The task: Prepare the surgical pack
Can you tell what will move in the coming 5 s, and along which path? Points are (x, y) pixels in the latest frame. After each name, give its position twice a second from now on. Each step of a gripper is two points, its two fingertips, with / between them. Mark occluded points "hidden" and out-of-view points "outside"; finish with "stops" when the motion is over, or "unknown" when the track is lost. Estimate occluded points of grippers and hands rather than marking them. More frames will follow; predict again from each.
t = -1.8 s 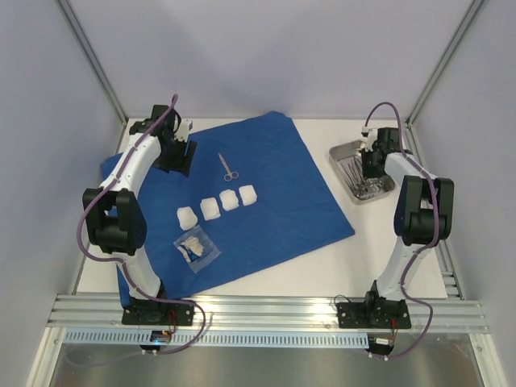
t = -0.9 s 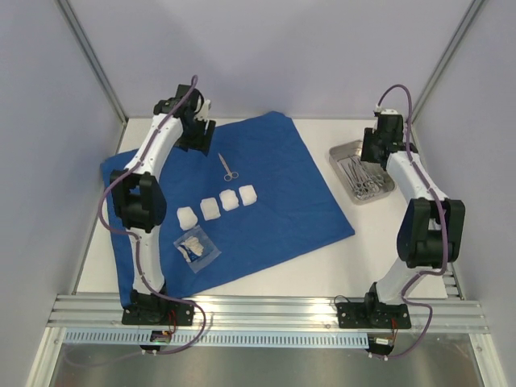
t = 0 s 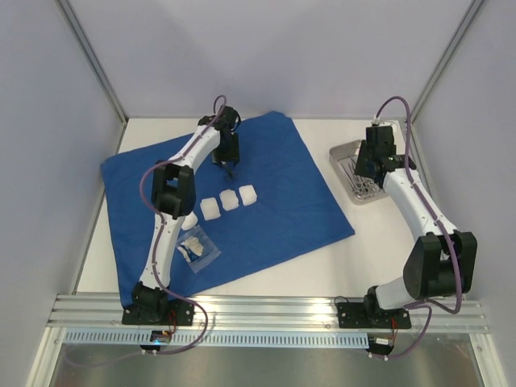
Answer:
steel scissors: (227, 168) (226, 168) (226, 165) (229, 150) (243, 129) (245, 129) (246, 129) (248, 128) (248, 128) (254, 127) (313, 120)
robot's left gripper: (222, 166)/(235, 165) (227, 167)/(227, 167) (225, 168)/(225, 168) (233, 146)/(233, 146) (244, 125)/(244, 125) (247, 126)/(247, 126) (249, 125)/(249, 125) (249, 126)/(249, 126) (250, 125)/(250, 125) (241, 120)/(256, 130) (201, 116)/(226, 128)
robot's right gripper: (361, 170)/(371, 172) (366, 172)/(376, 174) (344, 162)/(353, 163) (288, 152)/(305, 148) (267, 130)/(274, 119) (246, 136)/(247, 128) (245, 134)/(245, 129) (244, 134)/(244, 131) (244, 133)/(244, 133) (244, 135)/(244, 135) (319, 121)/(320, 121)

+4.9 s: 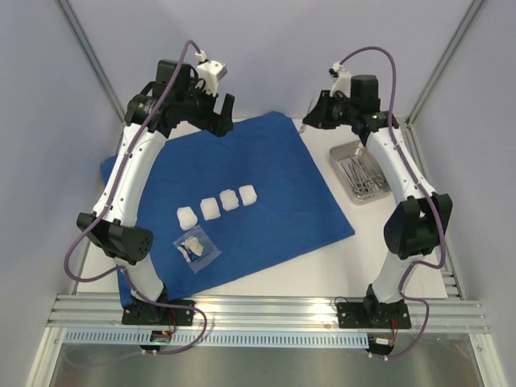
steel scissors: (308, 114) (353, 168) (355, 173) (356, 176) hidden hidden hidden hidden hidden hidden hidden
white gauze pad: (187, 218) (187, 218) (187, 218) (187, 218) (187, 218) (187, 218) (187, 218) (187, 218) (189, 210) (206, 204) (210, 204)
robot's left gripper: (208, 114)/(232, 126) (181, 149)/(206, 162) (180, 152)/(205, 166) (178, 152)/(203, 166) (158, 174)/(178, 182) (172, 206)/(187, 206) (175, 213)/(187, 213) (179, 214)/(185, 214) (187, 210)/(187, 210) (208, 198)/(208, 198) (208, 199)/(208, 199)
robot's right gripper: (303, 121)/(305, 121) (360, 167)/(362, 167) (370, 176)/(371, 176) (364, 180)/(372, 177) (332, 148)/(351, 145) (271, 172)/(287, 170) (275, 178)/(290, 177) stops

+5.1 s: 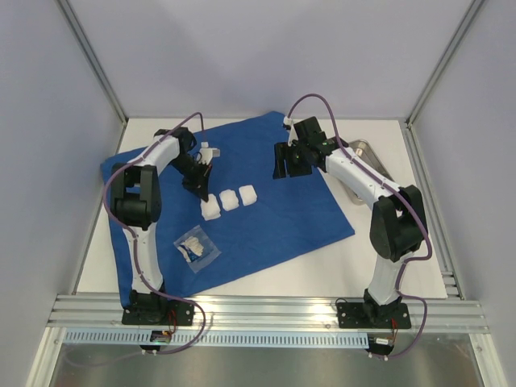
white gauze pad: (210, 205) (210, 206) (210, 208) (210, 204) (209, 187) (211, 183) (213, 182) (225, 178) (307, 148) (334, 145) (340, 152)
white gauze pad: (210, 209) (210, 209) (210, 209) (210, 205) (209, 189) (211, 185) (214, 185) (225, 181) (307, 151) (334, 147) (340, 154)
robot's left gripper: (208, 200)/(208, 200) (199, 197)/(207, 200) (204, 207)/(209, 208) (208, 207)/(208, 207) (205, 185)/(205, 185) (207, 182)/(207, 182) (210, 183)/(210, 183) (202, 174)/(216, 186) (185, 155)/(207, 167) (180, 157)/(203, 169) (180, 158)/(202, 170)
robot's right gripper: (275, 177)/(290, 175) (275, 176)/(290, 174) (275, 176)/(290, 174) (270, 177)/(286, 175) (225, 179)/(238, 168) (215, 186)/(221, 174) (212, 183)/(214, 180) (214, 180)/(214, 180) (308, 148)/(308, 148) (344, 140)/(344, 140) (343, 151)/(343, 152)

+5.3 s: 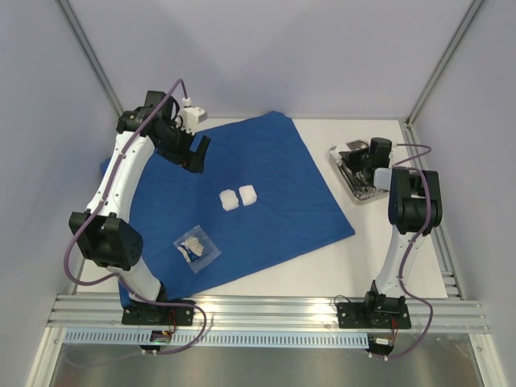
white gauze pad: (229, 200) (229, 200) (229, 200) (229, 200) (229, 200) (229, 200) (229, 200) (229, 200) (230, 200) (232, 190) (234, 186)
robot's left gripper: (181, 160)/(203, 171) (181, 158)/(203, 170) (181, 159)/(203, 170) (182, 158)/(204, 169) (183, 158)/(204, 169) (186, 162)/(203, 170) (210, 189)/(225, 194) (219, 195)/(228, 198) (224, 199)/(227, 200) (227, 190)/(227, 190) (231, 183)/(231, 183)
robot's right gripper: (342, 154)/(342, 154) (342, 159)/(342, 159) (343, 152)/(345, 165) (351, 154)/(355, 166) (344, 156)/(344, 156) (343, 158)/(344, 159) (351, 135)/(358, 143) (354, 153)/(361, 160) (356, 153)/(364, 159) (319, 149)/(333, 154) (242, 181)/(251, 175)

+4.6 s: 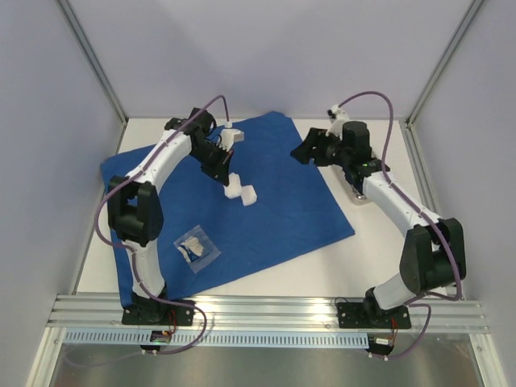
white gauze pad: (232, 185) (235, 186) (237, 185) (243, 178) (246, 191) (250, 194) (250, 194) (249, 193) (247, 193) (247, 194) (320, 146)
white gauze pad: (248, 195) (248, 195) (248, 195) (248, 195) (248, 195) (249, 195) (249, 195) (249, 195) (248, 195) (247, 196) (320, 147)
robot's left gripper: (229, 185)/(229, 185) (231, 185)/(231, 185) (233, 184)/(233, 184) (212, 174)/(229, 185) (198, 172)/(218, 185) (197, 172)/(218, 185) (198, 174)/(218, 186) stops
robot's right gripper: (291, 153)/(306, 154) (242, 180)/(249, 174) (239, 181)/(239, 181) (244, 174)/(244, 174) (248, 190)/(248, 190) (248, 191)/(252, 192) (252, 191)/(260, 193) (254, 191)/(261, 193) (248, 190)/(254, 192) (247, 193)/(248, 193) (298, 139)/(298, 139)

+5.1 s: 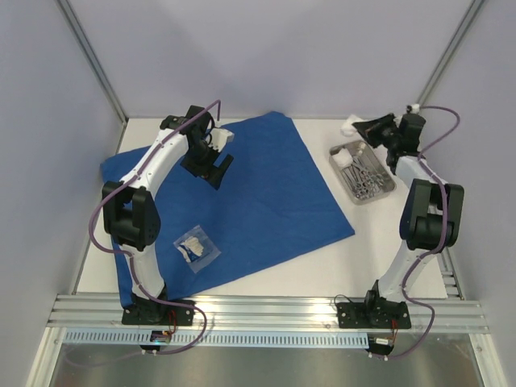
white gauze pad: (352, 125) (359, 141) (361, 149) (356, 154) (357, 154) (358, 154) (359, 155) (359, 155) (360, 155) (360, 155) hidden
white gauze pad: (352, 127) (359, 142) (361, 151) (356, 154) (357, 155) (358, 155) (359, 156) (359, 156) (360, 156) (360, 156) hidden
clear bag with white contents: (197, 248) (197, 248) (197, 248) (197, 248) (197, 248) (197, 248) (197, 248) (197, 248) (197, 249) (197, 251) (205, 218)
robot's left gripper: (199, 176)/(218, 188) (197, 177)/(217, 189) (196, 180)/(216, 192) (196, 180)/(216, 192) (195, 180)/(215, 192) (196, 180)/(216, 192) (196, 180)/(216, 191) (184, 198)/(201, 208) (172, 229)/(186, 240) (186, 239)/(188, 240) (197, 205)/(197, 205)
robot's right gripper: (353, 125)/(353, 125) (367, 140)/(367, 140) (365, 151)/(365, 151) (359, 154)/(359, 154) (362, 152)/(364, 159) (371, 146)/(372, 149) (360, 151)/(360, 151) (359, 154)/(359, 155) (364, 133)/(368, 138) (363, 136)/(368, 140) (300, 147)/(317, 148)

